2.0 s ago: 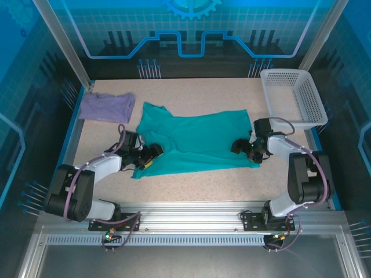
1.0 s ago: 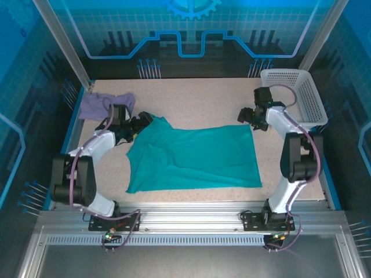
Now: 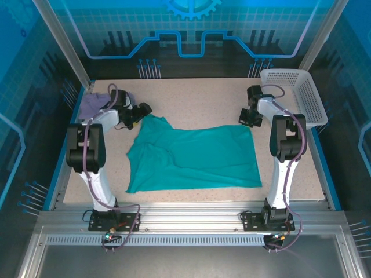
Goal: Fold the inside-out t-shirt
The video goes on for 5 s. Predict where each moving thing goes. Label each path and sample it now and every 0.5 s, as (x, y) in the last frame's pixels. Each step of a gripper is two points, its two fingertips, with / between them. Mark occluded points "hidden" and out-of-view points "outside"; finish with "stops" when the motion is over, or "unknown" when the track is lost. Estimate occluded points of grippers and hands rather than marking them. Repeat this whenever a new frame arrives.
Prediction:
teal t-shirt: (191, 156) (191, 156) (191, 156) (191, 156) (191, 154) (191, 156) (192, 159) (193, 163) stops
robot's left gripper: (138, 122)/(150, 113) (143, 116)/(151, 110) (145, 116)/(149, 113) (147, 114)/(147, 114) (146, 110)/(146, 110) (145, 125)/(145, 125) (141, 149)/(141, 149) (141, 165)/(141, 165) (144, 160)/(152, 156) (162, 152)/(163, 152) (169, 164)/(179, 164)
robot's right gripper: (245, 125)/(246, 125) (245, 125)/(246, 125) (245, 125)/(245, 125) (245, 125)/(245, 125) (247, 119)/(247, 119) (252, 127)/(252, 127) (255, 147)/(255, 147) (255, 156)/(260, 157) (246, 146)/(257, 149) (241, 148)/(252, 150) (238, 146)/(249, 148)

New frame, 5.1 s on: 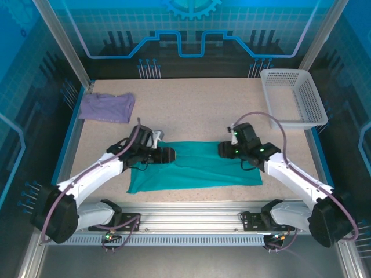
teal t-shirt: (193, 165) (193, 165) (193, 165) (193, 165) (193, 165) (193, 165) (193, 165) (194, 165) (199, 165) (196, 162) (154, 149)
robot's left gripper: (163, 157)/(174, 157) (145, 149)/(153, 142) (142, 148)/(149, 141) (145, 148)/(152, 143) (150, 165)/(152, 163) (143, 166)/(149, 161) (129, 165)/(145, 154) (143, 166)/(157, 159) (156, 165)/(160, 163) (153, 159)/(153, 159) (117, 137)/(117, 137)
robot's right gripper: (221, 148)/(231, 147) (161, 154)/(169, 150) (173, 164)/(175, 163) (169, 160)/(174, 158) (162, 165)/(166, 163) (165, 167)/(170, 164) (168, 161)/(178, 155) (175, 162)/(186, 157) (176, 163)/(187, 158) (186, 160)/(197, 156) (207, 153)/(219, 150)

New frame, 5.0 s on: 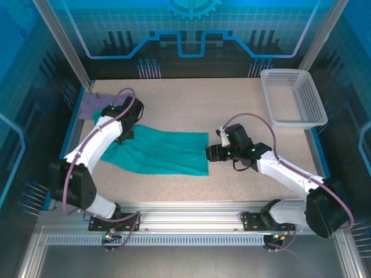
teal t-shirt: (151, 148) (159, 148) (165, 152) (165, 152) (165, 152) (166, 153) (168, 155) (173, 160) (182, 167) stops
robot's left gripper: (115, 136)/(115, 136) (139, 135)/(140, 136) (188, 138)/(201, 144) (145, 149)/(161, 145) (141, 154)/(156, 149) (144, 151)/(159, 146) (143, 131)/(156, 124) (157, 174)/(171, 169) (158, 139)/(173, 132) (163, 141)/(174, 137) (165, 141)/(167, 140)
robot's right gripper: (208, 153)/(220, 150) (217, 153)/(229, 152) (226, 152)/(238, 151) (204, 158)/(216, 156) (191, 135)/(191, 135) (190, 128)/(198, 127) (194, 160)/(204, 157) (209, 151)/(220, 149) (201, 146)/(214, 146) (194, 148)/(205, 148) (196, 148)/(198, 148)

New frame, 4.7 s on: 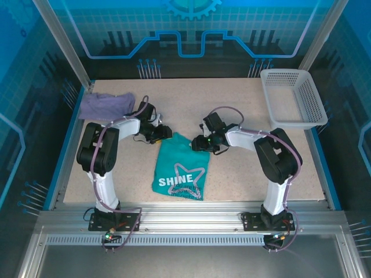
teal t-shirt: (181, 167) (180, 165) (184, 132) (187, 99) (187, 115) (186, 134) (186, 150) (187, 145) (189, 151) (184, 131) (186, 136)
robot's left gripper: (164, 141)/(171, 138) (167, 140)/(167, 140) (167, 119)/(167, 119) (167, 75)/(167, 75) (174, 143)/(174, 143) (169, 156)/(170, 156) (164, 147)/(164, 146) (167, 137)/(167, 137) (160, 136)/(160, 136) (160, 114)/(160, 114) (164, 145)/(164, 145)
robot's right gripper: (194, 148)/(202, 149) (196, 147)/(196, 147) (200, 123)/(200, 123) (198, 79)/(198, 79) (203, 151)/(204, 151) (206, 152)/(207, 152) (199, 142)/(199, 142) (204, 141)/(204, 141) (206, 137)/(207, 137) (202, 119)/(202, 118) (204, 144)/(205, 144)

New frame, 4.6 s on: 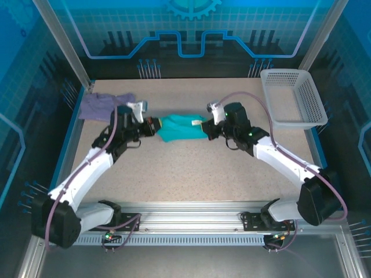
teal t-shirt: (183, 127) (186, 138) (189, 148) (191, 154) (192, 153) (198, 152) (201, 152) (168, 125) (133, 104) (117, 99) (108, 98)
robot's left gripper: (160, 122)/(160, 122) (165, 144)/(165, 144) (165, 147)/(166, 146) (155, 152)/(168, 145) (163, 161)/(176, 155) (181, 155)/(185, 153) (185, 150)/(185, 150) (162, 122)/(163, 122) (125, 95)/(125, 95) (106, 84)/(106, 84) (91, 95)/(95, 95)
robot's right gripper: (203, 124)/(203, 123) (203, 143)/(204, 143) (201, 144)/(205, 143) (205, 138)/(220, 134) (206, 146)/(221, 143) (207, 147)/(221, 144) (213, 144)/(228, 142) (222, 131)/(238, 129) (218, 133)/(233, 130) (215, 136)/(230, 134) (214, 137)/(229, 135)

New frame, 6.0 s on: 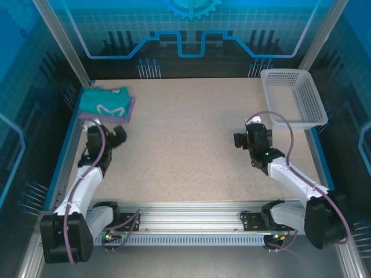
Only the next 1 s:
robot's left gripper: (99, 139)/(118, 129) (113, 138)/(131, 133) (118, 132)/(137, 130)

